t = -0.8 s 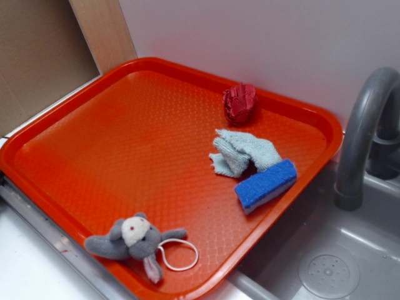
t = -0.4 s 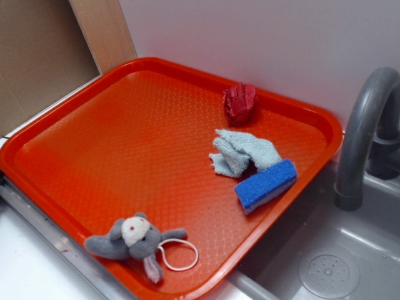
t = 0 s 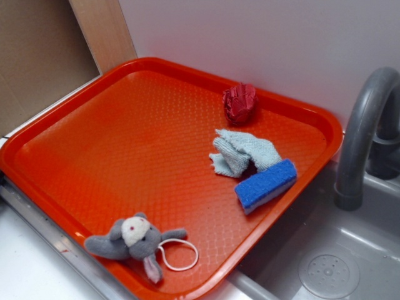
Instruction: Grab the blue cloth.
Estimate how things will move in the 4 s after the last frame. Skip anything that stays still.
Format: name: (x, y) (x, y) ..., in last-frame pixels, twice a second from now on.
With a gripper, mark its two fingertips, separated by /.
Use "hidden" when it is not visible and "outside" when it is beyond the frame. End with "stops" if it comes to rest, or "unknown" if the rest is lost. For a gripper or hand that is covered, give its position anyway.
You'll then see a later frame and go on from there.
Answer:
light blue cloth: (244, 152) (244, 152) (244, 153) (244, 154) (244, 154) (246, 155) (230, 114) (118, 50) (51, 11)
robot's right gripper: outside (88, 17)/(96, 42) (192, 67)/(188, 99) (252, 116)/(233, 151) (256, 144)/(230, 177) (247, 151)/(232, 172) (215, 110)/(212, 120) (134, 41)/(137, 49) outside

